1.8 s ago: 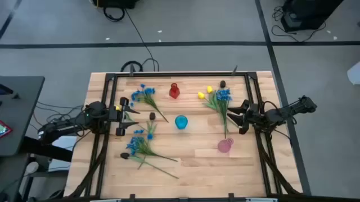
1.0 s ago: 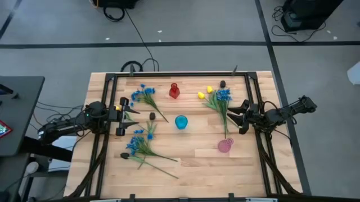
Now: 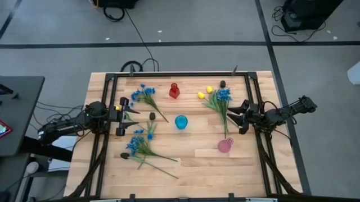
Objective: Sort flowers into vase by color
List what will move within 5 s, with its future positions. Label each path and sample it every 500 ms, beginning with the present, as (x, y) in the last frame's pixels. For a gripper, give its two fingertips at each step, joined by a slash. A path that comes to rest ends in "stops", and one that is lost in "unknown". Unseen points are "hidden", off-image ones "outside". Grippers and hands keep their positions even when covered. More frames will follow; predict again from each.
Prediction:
robot's left gripper: (140, 114)/(139, 123) (140, 114)/(139, 123) (136, 111)/(134, 120) (130, 108)/(128, 118) (138, 98)/(138, 106) (145, 101)/(146, 108) (144, 96)/(146, 103) stops
robot's right gripper: (227, 114)/(228, 109) (227, 114)/(228, 109) (228, 113)/(228, 108) (233, 106)/(233, 101) (225, 107)/(227, 102) (214, 110)/(217, 106) (218, 112)/(221, 109) (218, 111)/(222, 107) (220, 110)/(222, 107) (217, 113)/(220, 111) (220, 115)/(221, 114)

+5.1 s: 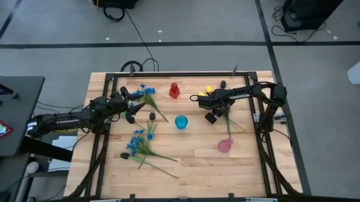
yellow tulip: (216, 105) (211, 100) (191, 91) (175, 91) (175, 96) (178, 99) (180, 102) (178, 104) (177, 107) (174, 108) (173, 107)
blue glass vase: (181, 122) (181, 122) (181, 122) (181, 122) (183, 123) (185, 123) (187, 124) stops
robot's left gripper: (144, 96)/(146, 103) (144, 96)/(146, 103) (145, 100)/(146, 107) (157, 116)/(156, 124) (168, 117)/(168, 129) (179, 119)/(180, 131) (186, 122)/(186, 135) (188, 119)/(189, 132) (189, 119)/(189, 133) (188, 121)/(189, 132) (183, 116)/(184, 130)
robot's right gripper: (220, 114)/(221, 114) (219, 110)/(219, 109) (190, 98)/(190, 98) (174, 105)/(174, 105) (174, 108)/(174, 108) (180, 111)/(180, 110) (182, 115)/(182, 115) (182, 118)/(183, 118) (184, 121)/(184, 119) (184, 123)/(185, 118) (187, 122)/(189, 115)

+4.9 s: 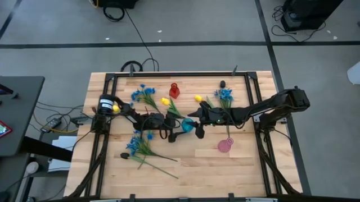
robot's left gripper: (185, 117)/(186, 131) (172, 113)/(174, 127) (159, 109)/(161, 123) (159, 106)/(163, 117) (145, 101)/(148, 112) (141, 96)/(145, 107) (140, 100)/(144, 110) (134, 96)/(139, 106) (139, 101)/(141, 111) stops
robot's right gripper: (186, 122)/(188, 116) (198, 120)/(200, 113) (208, 116)/(211, 111) (209, 115)/(212, 110) (207, 114)/(211, 108) (205, 115)/(208, 109) (211, 114)/(214, 108) (213, 112)/(216, 106) (213, 112)/(216, 108) stops

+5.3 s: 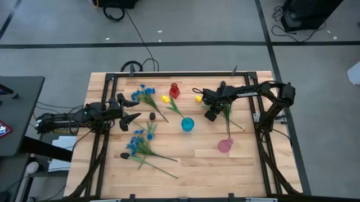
yellow tulip: (172, 106) (172, 106) (172, 106) (172, 106) (172, 106) (172, 106) (172, 106) (174, 106) (178, 108) (182, 112) (183, 112)
yellow tulip: (214, 109) (206, 98) (197, 84) (192, 87) (191, 91) (186, 99) (185, 103) (187, 107) (188, 110) stops
blue glass vase: (187, 125) (187, 125) (187, 125) (187, 125) (187, 125) (187, 125) (187, 125) (188, 124) (192, 124) (196, 125) (196, 125)
robot's left gripper: (140, 104)/(141, 114) (140, 104)/(141, 114) (143, 111)/(143, 120) (148, 112)/(148, 121) (156, 109)/(157, 119) (165, 111)/(167, 123) (172, 112)/(174, 125) (172, 113)/(174, 126) (172, 113)/(174, 126) (172, 113)/(174, 126) (163, 106)/(165, 118)
robot's right gripper: (215, 111)/(215, 111) (206, 100)/(206, 99) (195, 89)/(195, 88) (192, 95)/(192, 94) (188, 100)/(188, 99) (183, 106)/(183, 105) (183, 108)/(183, 107) (187, 111)/(188, 110) (187, 115)/(187, 114) (187, 118)/(188, 112) (197, 114)/(199, 107)

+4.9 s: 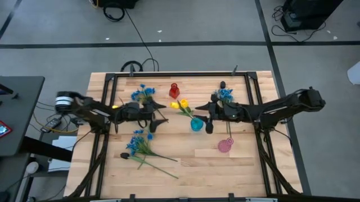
blue flower bunch: (226, 104) (226, 104) (226, 104) (226, 104) (225, 104) (222, 103) (219, 100) (215, 96) (208, 90) (212, 94) (228, 112)
robot's left gripper: (166, 106)/(168, 119) (155, 101)/(160, 110) (154, 101)/(159, 109) (154, 99)/(158, 109) (155, 102)/(158, 111) (155, 101)/(158, 111) (155, 103)/(158, 112) (153, 104)/(156, 113) (151, 105)/(153, 113) stops
robot's right gripper: (195, 115)/(196, 108) (206, 107)/(210, 102) (220, 110)/(225, 107) (226, 117)/(231, 114) (226, 119)/(230, 117) (227, 117)/(228, 117) (225, 114)/(226, 113) (219, 110)/(220, 109) (214, 106)/(214, 105) (212, 112)/(212, 111) (223, 130)/(223, 128)

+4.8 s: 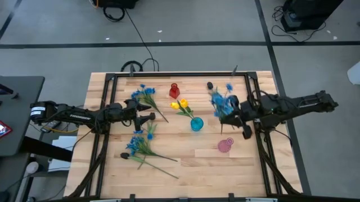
blue flower bunch: (223, 107) (236, 119) (239, 121) (237, 125) (235, 131) (232, 136) (232, 134) (233, 132) (238, 134) stops
robot's right gripper: (221, 124)/(220, 122) (230, 134)/(229, 132) (234, 134)/(233, 132) (230, 136)/(230, 134) (231, 141)/(230, 140) (230, 144)/(229, 142) (229, 144)/(227, 142) (230, 146)/(226, 140) (232, 147)/(227, 139) (237, 152)/(228, 142) (233, 149)/(226, 139)

